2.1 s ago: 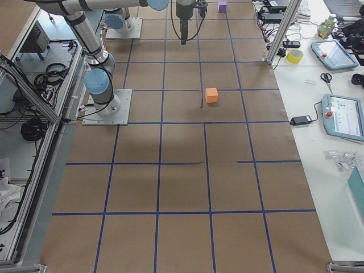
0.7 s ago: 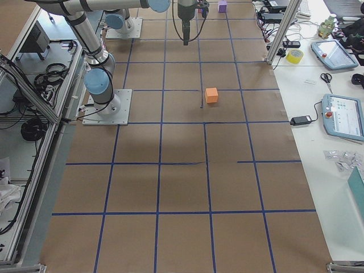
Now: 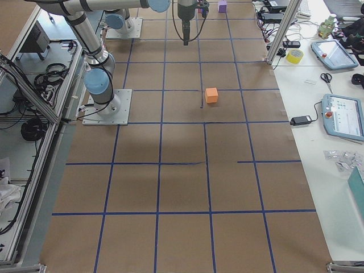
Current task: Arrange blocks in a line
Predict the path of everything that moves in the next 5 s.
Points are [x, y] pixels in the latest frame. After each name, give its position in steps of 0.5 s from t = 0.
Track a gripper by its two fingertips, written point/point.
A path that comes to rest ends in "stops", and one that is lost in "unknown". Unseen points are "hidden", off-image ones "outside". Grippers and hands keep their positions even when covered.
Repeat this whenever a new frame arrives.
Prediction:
orange block: [212, 95] [212, 95] [212, 95] [212, 95] [212, 95] [212, 95] [212, 95] [212, 95] [212, 95] [212, 96] [213, 86]
robot's right gripper: [185, 34]/[186, 45] [185, 35]/[186, 46] [188, 37]/[189, 48] [192, 47]/[193, 58] [206, 61]/[210, 72] [213, 72]/[218, 83] [214, 83]/[218, 94] [213, 87]/[217, 98] [211, 90]/[215, 101] [212, 93]/[216, 104] [214, 96]/[216, 103]

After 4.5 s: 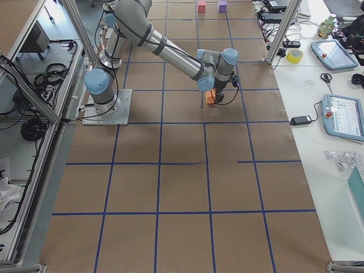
orange block: [212, 96] [213, 86] [215, 75] [216, 64] [216, 56] [216, 49] stops
robot's right gripper: [212, 93]/[216, 104] [215, 96]/[216, 103] [220, 86]/[221, 93] [220, 65]/[220, 71] [220, 53]/[220, 59] [219, 49]/[219, 55] [219, 48]/[219, 56] [219, 39]/[219, 48] [222, 30]/[222, 41] [217, 34]/[219, 45] [211, 42]/[213, 54]

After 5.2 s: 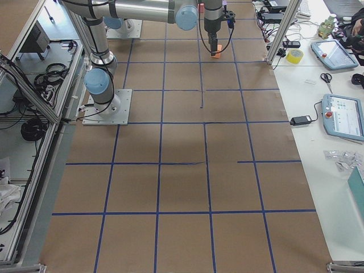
orange block: [216, 51] [216, 51] [216, 51] [216, 51] [216, 51] [216, 50] [220, 39] [224, 27] [227, 16] [226, 8] [225, 1]
robot's left gripper: outside outside outside [215, 21]/[214, 27] [219, 39]/[218, 46] [220, 46]/[220, 52] [222, 49]/[221, 53] [228, 32]/[228, 36] [230, 15]/[232, 18] [229, 6]/[231, 8] [227, 1]/[229, 3]
robot's right gripper: [211, 44]/[213, 56] [201, 46]/[203, 56] [199, 45]/[201, 55] [196, 38]/[198, 49] [194, 39]/[196, 50] [194, 40]/[196, 51] [193, 41]/[195, 52] stops

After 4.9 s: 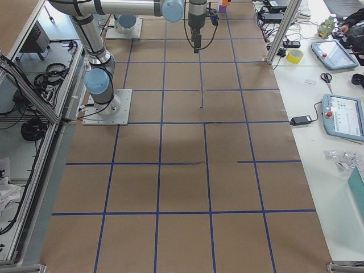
orange block: [225, 1] [222, 0] [219, 0] [216, 1] [215, 2] [214, 3] [213, 4] stops
robot's left gripper: [228, 1]/[229, 4] outside/[225, 1] outside/[222, 1] outside/[219, 2] [216, 0]/[217, 3] [215, 2]/[216, 4] [215, 4]/[215, 6] [214, 6]/[215, 8] stops

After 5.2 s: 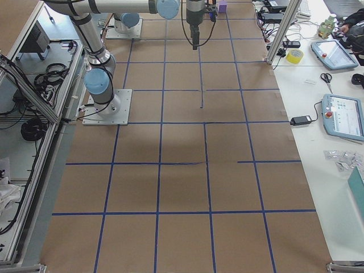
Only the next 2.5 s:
robot's left gripper: [213, 7]/[214, 10] [213, 7]/[214, 10] [213, 6]/[214, 10] [213, 2]/[214, 7] outside outside

